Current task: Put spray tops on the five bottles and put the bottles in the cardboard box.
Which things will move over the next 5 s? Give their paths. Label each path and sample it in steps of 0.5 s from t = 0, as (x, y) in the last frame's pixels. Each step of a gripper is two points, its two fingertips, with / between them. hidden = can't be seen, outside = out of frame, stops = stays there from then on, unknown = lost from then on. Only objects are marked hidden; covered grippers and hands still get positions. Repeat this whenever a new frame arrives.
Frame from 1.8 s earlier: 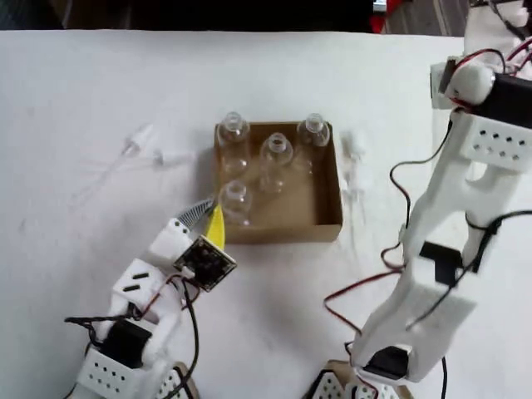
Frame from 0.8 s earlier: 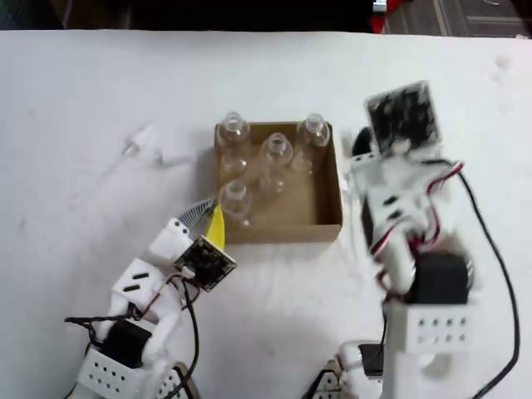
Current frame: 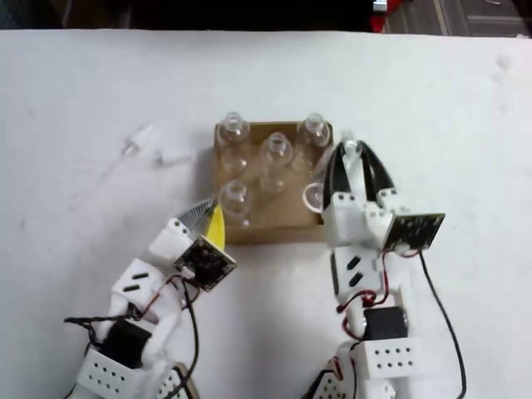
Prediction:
clear plastic bottle: (331, 177) (312, 186) (317, 190) (314, 190) (315, 183) (310, 188) (308, 192) (309, 193) (310, 196) (311, 202) (311, 202)
right gripper: (342, 141)/(361, 140) (318, 155)/(338, 151) (317, 161)/(338, 158) (309, 161)/(331, 159) (310, 152)/(332, 148) (303, 159)/(324, 157) (302, 164)/(322, 162) (303, 165)/(323, 162) (304, 165)/(326, 162) (308, 165)/(329, 161) (332, 176)/(351, 171)

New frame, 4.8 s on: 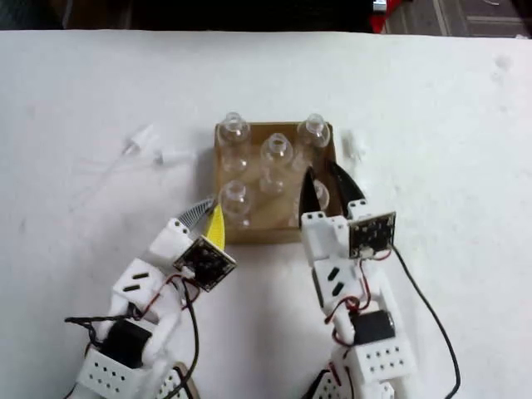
left gripper: (214, 199)/(219, 204) (209, 197)/(214, 202) (204, 196)/(209, 200) (200, 194)/(205, 198) (199, 194)/(205, 198) (189, 191)/(194, 195) (136, 178)/(142, 181) (95, 165)/(103, 169) (127, 144)/(135, 147) (150, 150)/(159, 155) (164, 147)/(170, 170)
right gripper: (310, 166)/(331, 160) (366, 190)/(380, 186) (421, 214)/(430, 212) (460, 239)/(464, 239) (433, 268)/(438, 270) (409, 288)/(414, 290) stops

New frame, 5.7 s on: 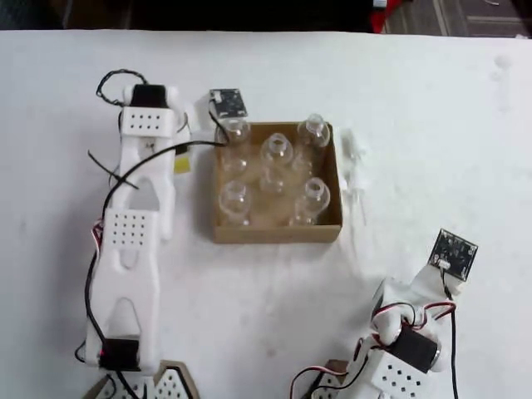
clear plastic bottle: (234, 143) (234, 143) (234, 144) (233, 144) (241, 145) (262, 145) (258, 158) stops
white spray top with tube: hidden hidden hidden hidden hidden hidden hidden (142, 168) (146, 175) hidden (160, 180)
left gripper: (172, 147)/(178, 170) (172, 150)/(178, 172) (171, 153)/(177, 170) (171, 157)/(175, 168) (171, 151)/(175, 159) (171, 133)/(177, 140) (165, 125)/(172, 132) (150, 138)/(161, 145) (157, 136)/(177, 150) (217, 131)/(237, 146) (236, 138)/(249, 161)

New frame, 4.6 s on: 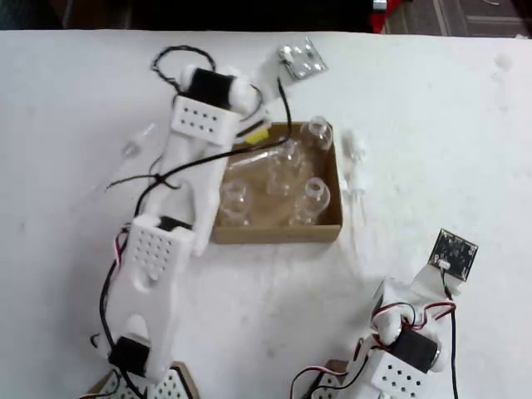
clear plastic bottle: (258, 158) (258, 158) (258, 158) (258, 158) (261, 156) (263, 155) (265, 154) stops
clear plastic bottle: (283, 166) (283, 166) (283, 166) (282, 167) (281, 168) (279, 170) (280, 171) (282, 173) (286, 175) stops
clear plastic bottle: (314, 145) (314, 145) (314, 145) (315, 146) (316, 154) (318, 162) (319, 164) (317, 157) (317, 152) (318, 156) (318, 158)
clear plastic bottle: (236, 204) (236, 204) (236, 204) (237, 203) (241, 201) (245, 198) stops
left gripper: (229, 131)/(249, 145) (237, 140)/(249, 164) (241, 147)/(250, 173) (242, 147)/(250, 174) (242, 144)/(249, 169) (243, 141)/(249, 165) (244, 140)/(250, 163) (247, 142)/(253, 166) (252, 145)/(257, 170) stops

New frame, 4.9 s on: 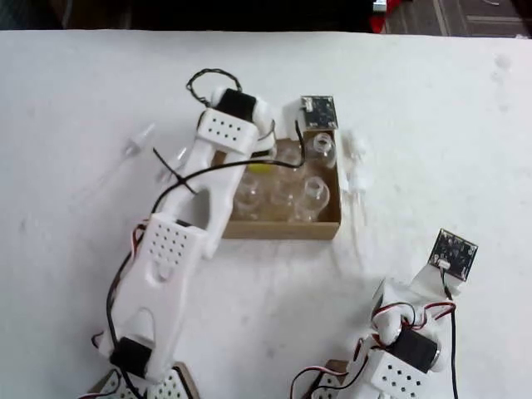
clear plastic bottle: (268, 155) (267, 156) (266, 156) (265, 155) (264, 155) (266, 157) (269, 150) (268, 135) (268, 121) hidden (15, 63)
left gripper: (253, 147)/(256, 173) (252, 150)/(254, 175) (250, 149)/(252, 175) (248, 148)/(251, 173) (246, 148)/(249, 175) (246, 150)/(245, 180) (245, 142)/(246, 171) (245, 128)/(249, 159) (216, 82)/(234, 110) (119, 24)/(161, 37) (10, 32)/(64, 27)

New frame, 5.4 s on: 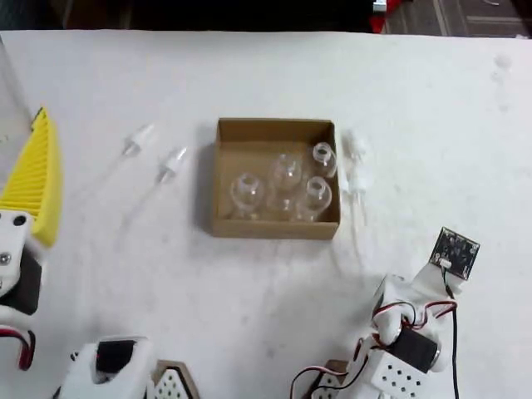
clear plastic bottle: (3, 100) (18, 93) (114, 121) (191, 145) (202, 158) (235, 178) (234, 183) (234, 183) (234, 182) stops
left gripper: (0, 108)/(43, 107) (0, 83)/(63, 81) (98, 121)/(153, 125) (179, 152)/(226, 162) (194, 165)/(236, 174) (213, 186)/(260, 198) stops
right gripper: (410, 287)/(415, 288) (410, 287)/(415, 288) (425, 242)/(438, 247) (423, 203)/(443, 208) (349, 183)/(373, 174) (263, 150)/(289, 135) (212, 123)/(245, 117) (221, 145)/(251, 135) (220, 147)/(248, 136) (216, 143)/(243, 135) (214, 140)/(239, 133)

